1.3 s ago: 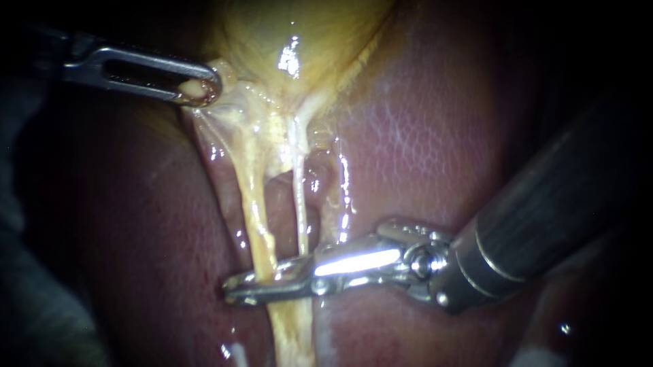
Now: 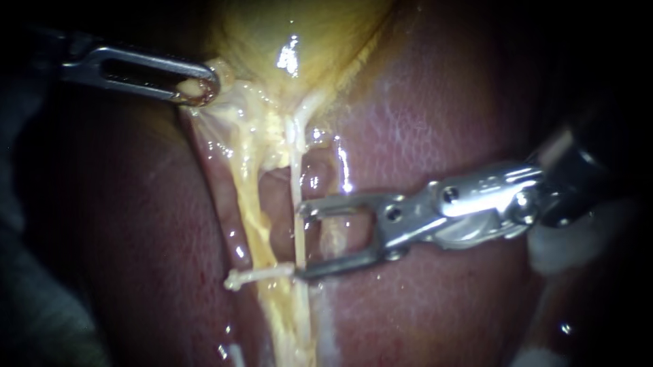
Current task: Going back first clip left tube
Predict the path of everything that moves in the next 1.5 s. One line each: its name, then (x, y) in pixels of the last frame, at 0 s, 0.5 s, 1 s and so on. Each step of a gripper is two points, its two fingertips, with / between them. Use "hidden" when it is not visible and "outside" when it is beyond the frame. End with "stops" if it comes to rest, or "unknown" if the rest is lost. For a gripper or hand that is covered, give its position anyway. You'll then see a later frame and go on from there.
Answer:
white surgical clip: (259, 275) (259, 275) (274, 282) (289, 287)
yellow gallbladder with tubes: (288, 99) (288, 99) (301, 106) (313, 112)
left gripper: (217, 82)/(211, 96) (217, 82)/(211, 96) (240, 97)/(234, 110) (268, 105)/(261, 117)
right gripper: (299, 209)/(297, 274) (396, 182)/(394, 251) (401, 183)/(399, 251) (402, 185)/(400, 253)

